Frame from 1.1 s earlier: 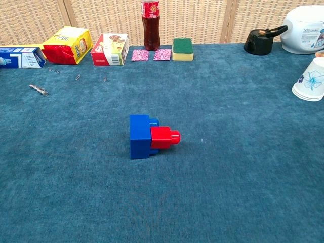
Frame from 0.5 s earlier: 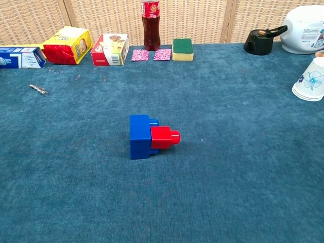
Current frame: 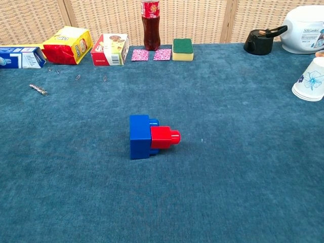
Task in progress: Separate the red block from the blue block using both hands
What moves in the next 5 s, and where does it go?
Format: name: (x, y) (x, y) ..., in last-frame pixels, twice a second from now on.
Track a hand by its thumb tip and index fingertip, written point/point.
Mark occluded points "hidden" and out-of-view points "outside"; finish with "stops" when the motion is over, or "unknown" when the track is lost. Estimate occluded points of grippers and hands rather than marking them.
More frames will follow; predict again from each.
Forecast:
blue block: (143, 137) (143, 137) (143, 137) (143, 137) (149, 132) (158, 114) (190, 80) (224, 69) (244, 77) (249, 81) (249, 80)
red block: (165, 137) (165, 137) (165, 137) (165, 137) (171, 132) (181, 114) (216, 82) (254, 69) (275, 78) (280, 84) (280, 84)
left robot hand: outside (34, 127)/(61, 66) (104, 149)/(120, 101) (140, 154)/(148, 118) (151, 143)/(155, 114) (160, 125)/(165, 96) (192, 89)/(201, 59) (229, 76)/(235, 46) (252, 85)/(256, 54) (259, 90)/(261, 58) (260, 89)/(261, 57)
right robot hand: outside outside outside outside outside outside outside (322, 95)/(305, 59) (299, 86)/(284, 56) (292, 89)/(277, 62) (288, 95)/(275, 71)

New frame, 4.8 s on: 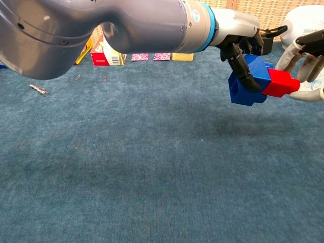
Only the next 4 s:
blue block: (249, 80) (249, 79) (246, 79) (244, 76) (220, 69) (178, 76) (164, 95) (174, 97) (174, 96)
red block: (280, 84) (279, 85) (275, 88) (282, 92) (287, 108) (270, 129) (266, 133) stops
left robot hand: (260, 89)/(261, 58) (260, 89)/(262, 57) (259, 90)/(259, 57) (254, 86)/(254, 53) (228, 79)/(229, 47) (183, 87)/(188, 55) (167, 112)/(182, 68) (135, 107)/(150, 52) outside
right robot hand: (291, 95)/(276, 71) (283, 95)/(274, 72) (280, 96)/(274, 77) (288, 100)/(282, 81) (293, 116)/(286, 99) (292, 125)/(278, 103) (313, 109)/(295, 85) outside outside

